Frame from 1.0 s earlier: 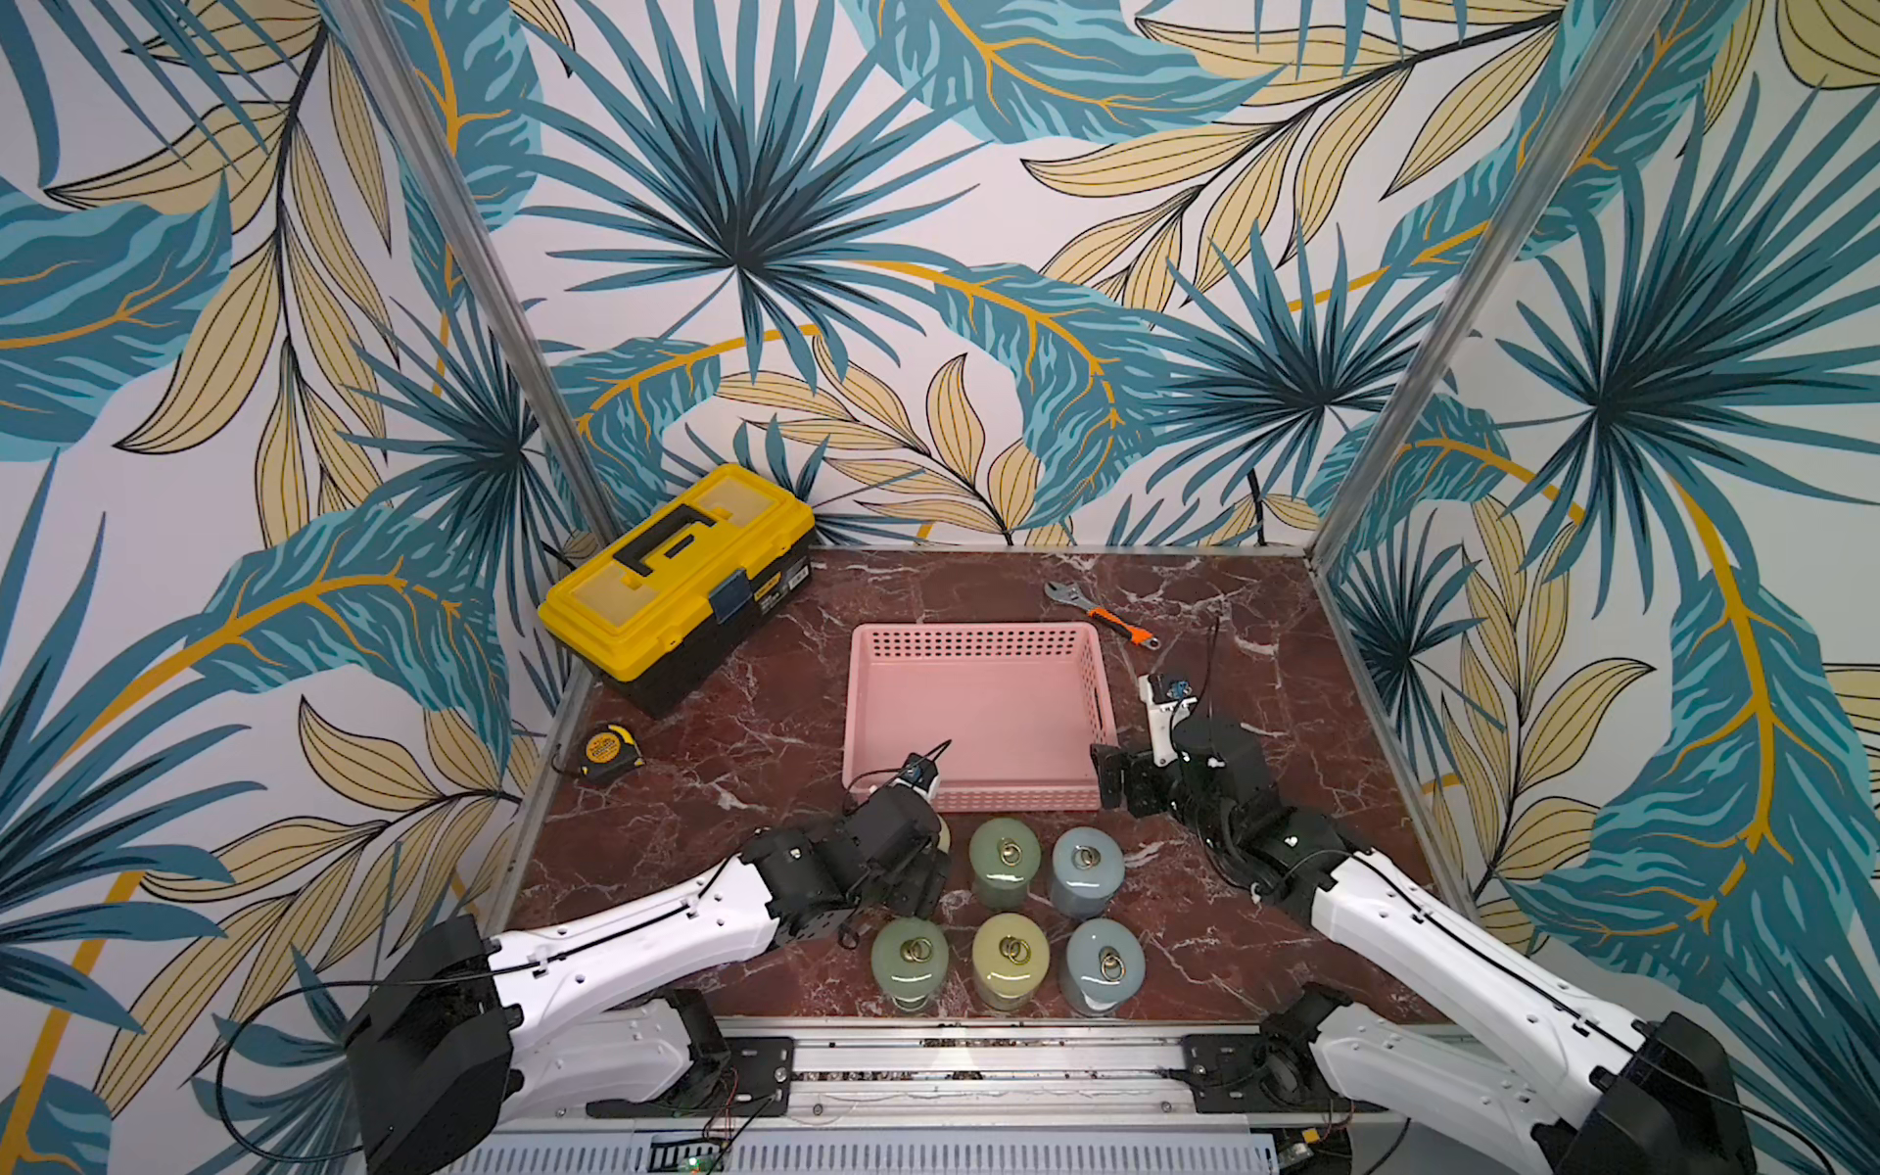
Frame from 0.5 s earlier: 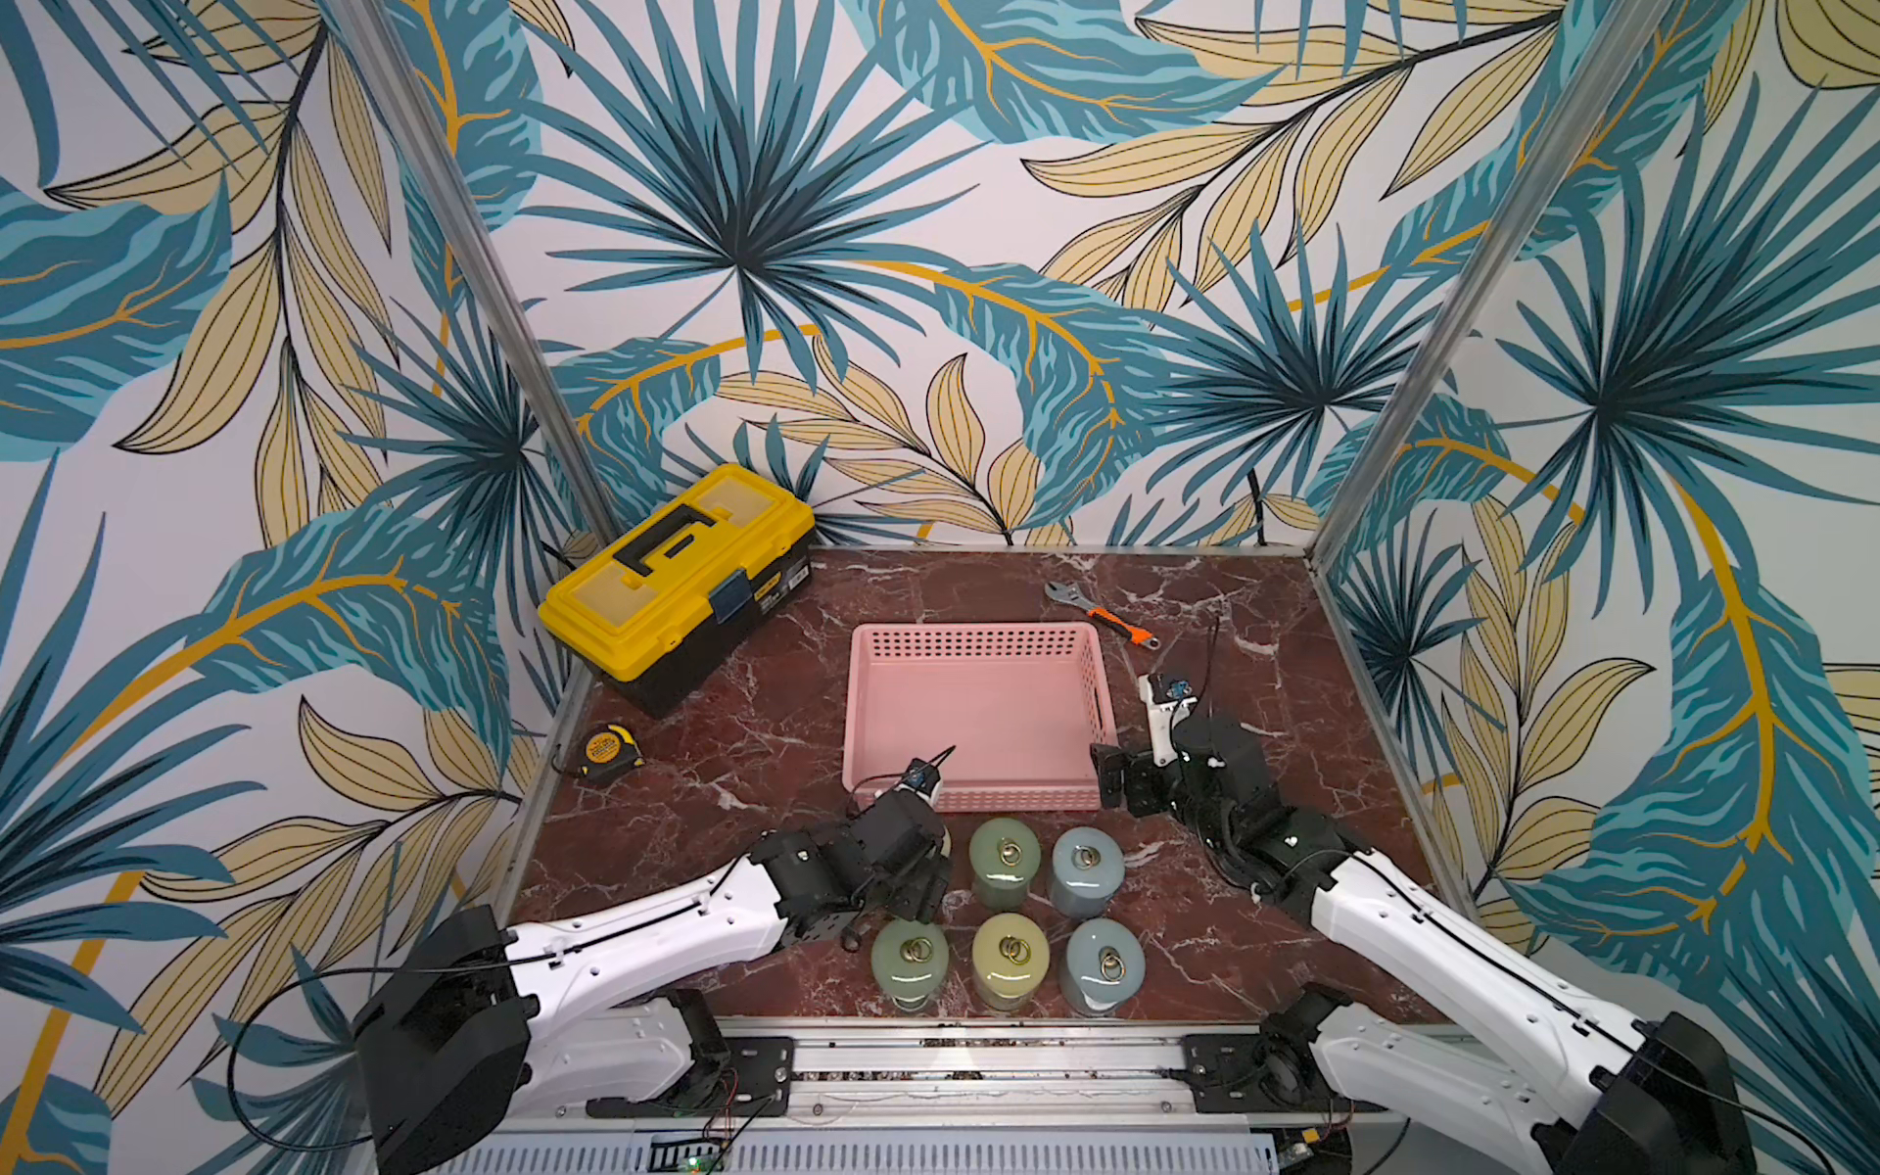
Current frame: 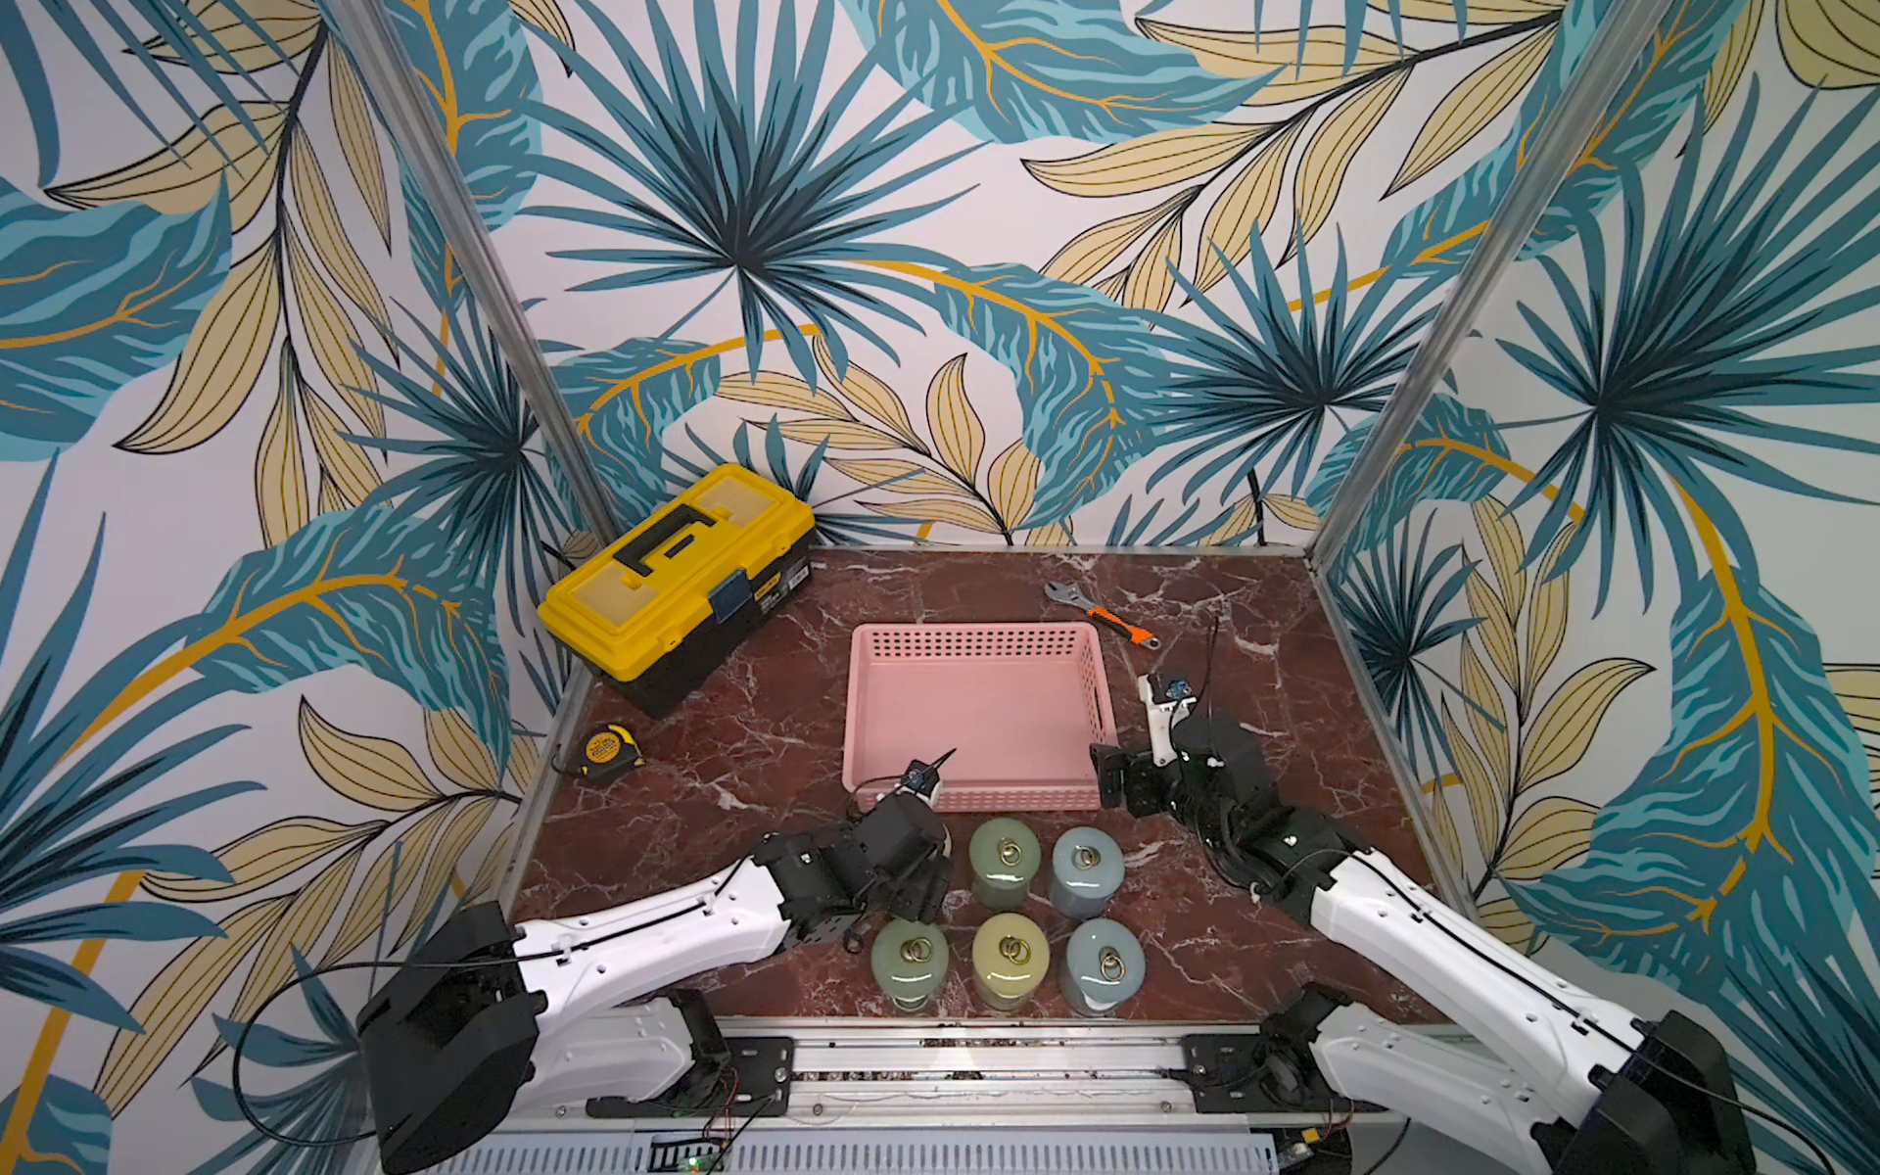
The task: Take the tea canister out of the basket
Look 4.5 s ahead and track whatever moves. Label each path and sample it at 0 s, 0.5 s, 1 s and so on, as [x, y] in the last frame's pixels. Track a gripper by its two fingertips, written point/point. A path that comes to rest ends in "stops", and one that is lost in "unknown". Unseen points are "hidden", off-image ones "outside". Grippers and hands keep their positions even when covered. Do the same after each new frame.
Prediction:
robot's left gripper: [885, 842]/[945, 872] [882, 836]/[954, 869] [868, 796]/[946, 824] [802, 728]/[890, 744] [763, 694]/[851, 714] [692, 685]/[775, 689] [698, 708]/[771, 709] stops
robot's right gripper: [1092, 749]/[1166, 732] [1092, 750]/[1165, 733] [1095, 745]/[1169, 729] [1109, 744]/[1185, 730] [1139, 742]/[1221, 732] [1192, 728]/[1276, 732] [1198, 710]/[1276, 720] [1189, 695]/[1262, 705] stops

